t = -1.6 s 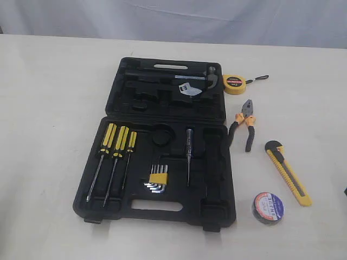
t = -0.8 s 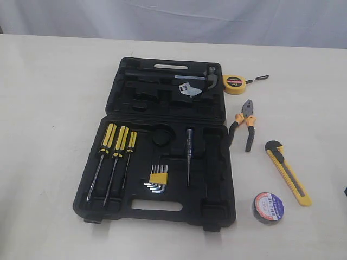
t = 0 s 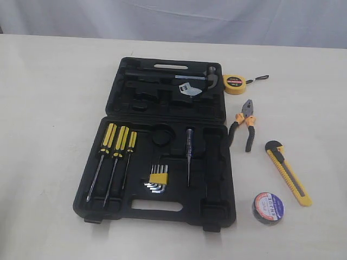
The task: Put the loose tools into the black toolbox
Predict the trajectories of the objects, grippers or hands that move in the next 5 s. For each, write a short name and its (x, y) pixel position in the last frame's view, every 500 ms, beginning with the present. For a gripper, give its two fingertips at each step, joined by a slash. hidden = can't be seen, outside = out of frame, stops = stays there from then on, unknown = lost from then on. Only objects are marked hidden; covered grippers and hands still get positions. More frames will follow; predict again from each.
roll of electrical tape: (268, 208) (268, 208) (268, 208) (268, 208) (268, 208) (268, 208) (268, 208) (268, 206) (252, 171) (206, 122) (160, 122)
robot's right gripper: outside (346, 107)/(346, 107) (284, 198)/(290, 196) (259, 198)/(298, 185) (261, 187)/(300, 174) (259, 198)/(297, 185) (257, 218)/(293, 206) (256, 215)/(284, 206) (246, 182)/(275, 175) (178, 116)/(205, 107) (145, 132)/(169, 121)

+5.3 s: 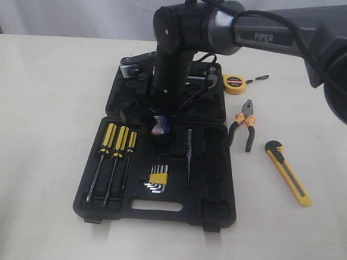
roll of electrical tape: (159, 126) (162, 132) (161, 133) stops
robot's right gripper: (145, 133)/(169, 123) (148, 140)/(172, 130) (142, 129)/(171, 117) (157, 125)/(157, 125) (155, 130)/(155, 130) (165, 129)/(165, 129) (162, 126)/(162, 126) (157, 133)/(157, 133) (157, 138)/(157, 138) (158, 101)/(159, 101) (193, 80)/(193, 80)

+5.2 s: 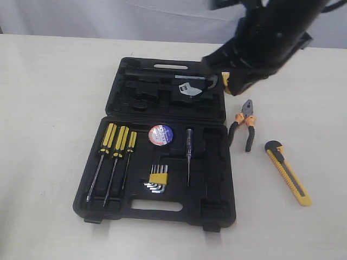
yellow utility knife: (288, 172) (288, 172) (288, 172) (288, 172) (288, 172) (288, 172) (286, 173) (274, 164) (243, 159) (219, 166) (214, 164)
robot's right gripper: (230, 89)/(230, 89) (309, 133)/(309, 133) (298, 144)/(298, 144) (290, 145)/(290, 145) (267, 164)/(295, 163) (271, 159)/(297, 156) (274, 171)/(289, 169) (270, 154)/(286, 155) (216, 148)/(234, 151) (207, 152)/(223, 155) (206, 153)/(222, 155)

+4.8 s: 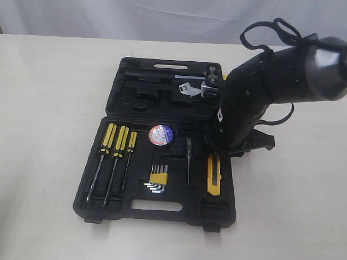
robot's right gripper: (206, 153)/(222, 155) (208, 156)/(224, 157) (199, 154)/(230, 156) (216, 148)/(217, 148) (210, 164)/(211, 164) (208, 156)/(208, 156) (209, 157)/(209, 157) (226, 120)/(226, 120) (286, 110)/(286, 110) (306, 73)/(307, 73) (282, 71)/(282, 71)

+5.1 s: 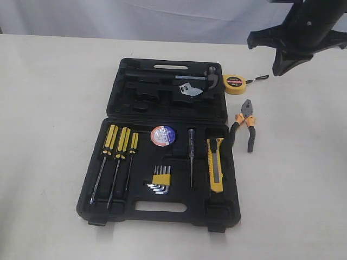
yellow tape measure: (235, 84) (235, 84) (235, 84) (235, 84) (235, 84) (236, 84) (235, 82) (234, 80) (234, 78) (234, 74) (231, 71)
robot's right gripper: (276, 72)/(276, 72) (250, 62)/(250, 62) (244, 78)/(244, 78) (237, 79)/(249, 78) (228, 80)/(252, 78) (223, 85)/(246, 83) (221, 87)/(245, 86) (219, 83)/(244, 82) (217, 79)/(244, 78) (217, 78)/(241, 77) (220, 66)/(245, 65)

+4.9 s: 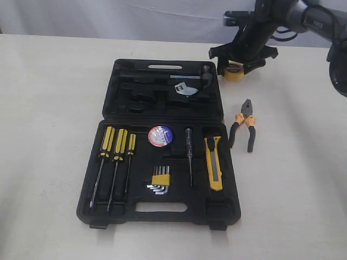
yellow tape measure: (234, 71) (220, 78) (209, 104) (205, 104) stops
robot's right gripper: (219, 71)/(243, 71) (193, 79)/(220, 78) (191, 112)/(219, 109) (190, 105)/(218, 102) (188, 105)/(217, 102) (188, 102)/(218, 99) (207, 95)/(207, 95) (207, 105)/(207, 105) (204, 102)/(204, 102) (260, 59)/(260, 59) (278, 20)/(278, 20)

